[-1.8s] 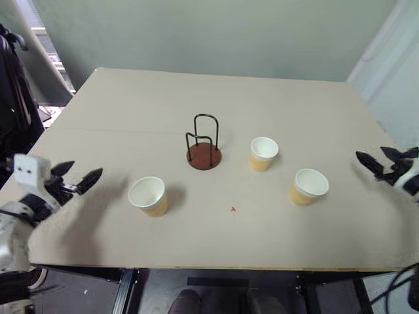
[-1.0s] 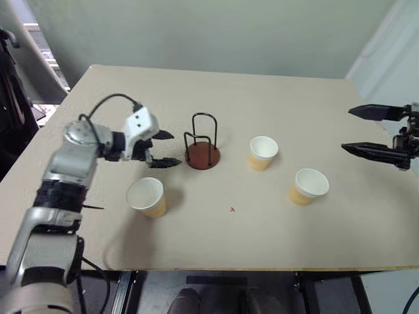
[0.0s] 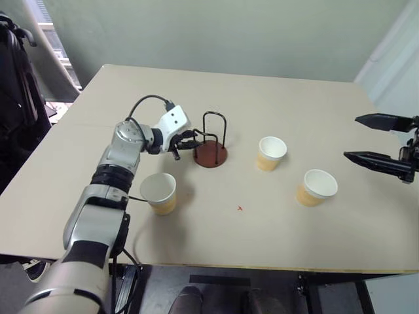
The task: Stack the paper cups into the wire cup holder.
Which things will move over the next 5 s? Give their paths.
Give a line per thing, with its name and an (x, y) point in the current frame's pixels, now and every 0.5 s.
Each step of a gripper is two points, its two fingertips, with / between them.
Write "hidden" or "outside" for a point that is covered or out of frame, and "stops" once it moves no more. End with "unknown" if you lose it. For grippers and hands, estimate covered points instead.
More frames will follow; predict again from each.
wire cup holder with wooden base: (210, 143) (215, 135) (229, 164) (242, 194) (249, 209) (249, 209) (245, 209) (244, 209) stops
yellow and white paper cup: (317, 188) (317, 188) (317, 188) (317, 188) (317, 188) (317, 188) (313, 187) (313, 187) (295, 159) (271, 156) (255, 182)
yellow and white paper cup: (160, 193) (160, 193) (161, 193) (161, 192) (162, 192) (162, 192) (158, 195) (156, 196) (152, 196) stops
left gripper: (199, 135)/(203, 143) (202, 129)/(204, 133) (215, 154)/(216, 159) (229, 179)/(229, 184) (236, 192)/(236, 197) (236, 184)/(234, 201) (214, 161)/(212, 188) (159, 158)/(163, 188) (151, 159)/(156, 189) (154, 162)/(159, 191) (153, 165)/(159, 194)
right gripper: (355, 120)/(343, 153) (355, 118)/(342, 151) (347, 132)/(339, 166) (340, 146)/(335, 181) (334, 153)/(331, 190) (328, 158)/(326, 195) (320, 170)/(317, 202) (311, 184)/(311, 201) (306, 159)/(297, 175) (289, 155)/(276, 174) (268, 182)/(260, 199)

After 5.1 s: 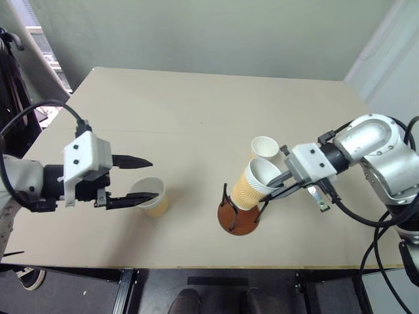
yellow and white paper cup: (255, 184) (242, 203) (242, 203) (242, 203) (242, 203) (242, 203) (242, 203) (242, 203) (242, 203) (244, 203) (246, 203)
yellow and white paper cup: (264, 153) (264, 153) (264, 153) (265, 152) (267, 136) (261, 148) (248, 183) (245, 197) stops
yellow and white paper cup: (149, 197) (149, 197) (149, 197) (149, 197) (149, 197) (148, 197) (147, 196) (147, 196) (147, 196) (152, 190) (160, 179)
left gripper: (153, 165)/(159, 194) (153, 167)/(158, 198) (102, 145)/(110, 183) (99, 144)/(107, 184) (111, 146)/(118, 184) (115, 147)/(122, 183) (119, 150)/(126, 185) (124, 164)/(130, 195) (144, 187)/(145, 214) (156, 187)/(159, 208) (162, 179)/(168, 193)
right gripper: (266, 184)/(259, 201) (251, 158)/(271, 194) (258, 147)/(266, 174) (264, 150)/(264, 162) (274, 136)/(269, 146) (273, 147)/(270, 159) (256, 182)/(261, 191) (265, 163)/(280, 196) (307, 153)/(318, 195) (319, 143)/(330, 190) (320, 138)/(333, 188)

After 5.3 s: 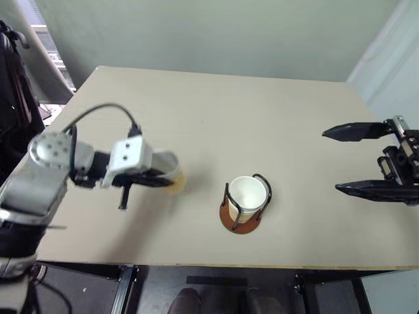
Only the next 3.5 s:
wire cup holder with wooden base: (241, 209) (245, 208) stops
yellow and white paper cup: (245, 198) (249, 199) stops
yellow and white paper cup: (166, 173) (235, 151) (255, 162) (259, 178) (256, 190) (254, 194) stops
left gripper: (166, 173)/(174, 183) (233, 158)/(238, 172) (252, 171)/(254, 184) (260, 184)/(254, 196) (265, 172)/(245, 195) (197, 145)/(187, 177) (115, 157)/(122, 185) (104, 169)/(111, 196)
right gripper: (321, 135)/(335, 186) (324, 136)/(331, 188) (338, 141)/(341, 192) (348, 145)/(349, 195) (345, 147)/(345, 196) (356, 147)/(353, 184) (372, 148)/(369, 174) (372, 150)/(370, 176)

